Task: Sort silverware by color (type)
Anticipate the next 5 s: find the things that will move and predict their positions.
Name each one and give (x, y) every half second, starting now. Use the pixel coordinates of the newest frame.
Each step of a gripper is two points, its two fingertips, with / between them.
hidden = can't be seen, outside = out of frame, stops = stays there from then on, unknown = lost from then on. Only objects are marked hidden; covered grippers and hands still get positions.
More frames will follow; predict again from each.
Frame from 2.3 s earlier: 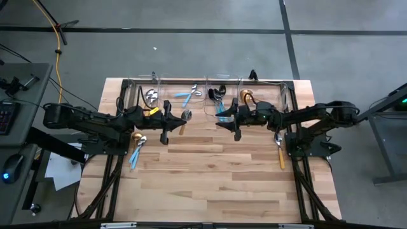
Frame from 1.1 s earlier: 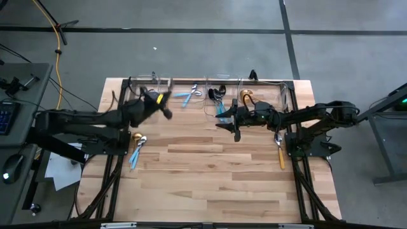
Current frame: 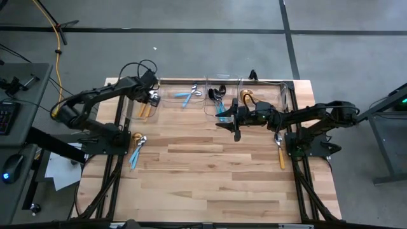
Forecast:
robot's left gripper: (144, 99)/(144, 99) (147, 100)/(147, 100) (146, 99)/(148, 100) (143, 98)/(147, 100) (150, 88)/(154, 90) (160, 81)/(162, 84) (176, 117)/(175, 122) (176, 121)/(176, 126) stops
robot's right gripper: (216, 123)/(215, 116) (216, 123)/(215, 116) (216, 123)/(215, 116) (216, 123)/(215, 116) (216, 124)/(215, 117) (216, 124)/(215, 117) (216, 123)/(215, 115) (216, 122)/(216, 115) (216, 122)/(215, 115) (216, 122)/(215, 115) (219, 131)/(219, 125)

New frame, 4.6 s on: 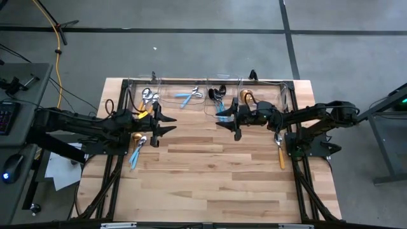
robot's right gripper: (216, 122)/(215, 115) (223, 132)/(225, 125) (264, 145)/(270, 142) (275, 154)/(279, 150) (284, 154)/(284, 154) (285, 149)/(285, 149) (274, 148)/(274, 148) (266, 145)/(266, 145) (269, 147)/(270, 145) (269, 149)/(270, 141) (268, 150)/(269, 143)

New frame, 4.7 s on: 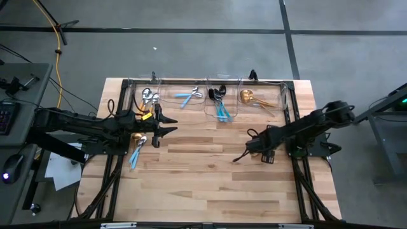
silver spoon with wooden handle: hidden hidden hidden (264, 146) (243, 142) (222, 137) (206, 129) (204, 122) (201, 124) (195, 127) (194, 126)
robot's left gripper: (178, 122)/(178, 127) (178, 122)/(178, 127) (178, 122)/(178, 127) (178, 122)/(178, 127) (178, 122)/(178, 127) (178, 122)/(178, 127) (177, 119)/(177, 125) (179, 119)/(179, 124) (182, 117)/(183, 123) (195, 120)/(195, 125) (198, 121)/(198, 125)
robot's right gripper: (268, 149)/(269, 142) (267, 150)/(268, 144) (267, 149)/(268, 148) (268, 149)/(268, 148) (255, 149)/(255, 148) (223, 146)/(222, 145) (203, 126)/(203, 126) (203, 123)/(203, 122) (201, 125)/(201, 125) (195, 128)/(195, 127) (195, 129)/(195, 128)

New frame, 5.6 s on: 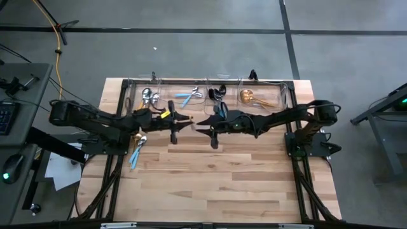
silver spoon with wooden handle: (192, 123) (178, 123) (177, 123) (177, 122) (177, 121) (173, 114) (150, 85) (142, 86) (142, 97) (142, 103) (143, 106)
robot's left gripper: (194, 119)/(194, 121) (177, 117)/(177, 119) (176, 117)/(177, 119) (176, 116)/(177, 118) (176, 115)/(176, 117) (176, 113)/(176, 115) (153, 74)/(155, 75) (142, 77)/(143, 77) (145, 91)/(147, 92) (144, 98)/(146, 98) (146, 100)/(148, 101)
robot's right gripper: (196, 130)/(197, 125) (209, 124)/(210, 118) (215, 122)/(216, 117) stops

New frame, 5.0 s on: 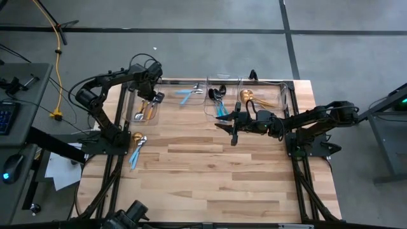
robot's left gripper: (146, 100)/(148, 101) (145, 98)/(148, 99) (148, 90)/(151, 91) (171, 82)/(173, 84) (179, 114)/(179, 118) (181, 118)/(181, 121) (181, 118)/(181, 121) (181, 118)/(181, 121) (182, 123)/(182, 125) (145, 144)/(145, 144) (136, 150)/(136, 150)

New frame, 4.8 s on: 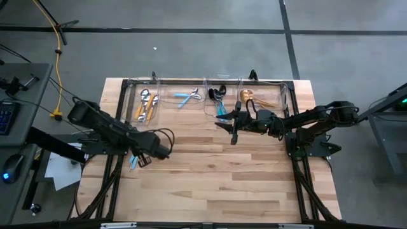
silver spoon with light blue handle: (137, 149) (137, 149) (137, 149) (137, 149) (149, 150) (164, 151) (173, 150) (179, 148) hidden hidden hidden
silver spoon with light blue handle: (137, 155) (137, 155) (137, 154) (137, 154) (150, 154) (165, 154) (175, 152) (181, 150) hidden hidden hidden
gold spoon: hidden hidden (134, 149) (134, 150) hidden hidden (173, 155) (180, 153) (183, 152) stops
robot's left gripper: (132, 147)/(132, 147) (133, 150)/(133, 150) (130, 150)/(130, 150) (131, 150)/(131, 150) (145, 151)/(145, 151) (160, 153)/(160, 153) (170, 153)/(170, 153) (179, 153)/(179, 153) (191, 150)/(191, 150) (195, 156)/(195, 156) (199, 148)/(199, 148)

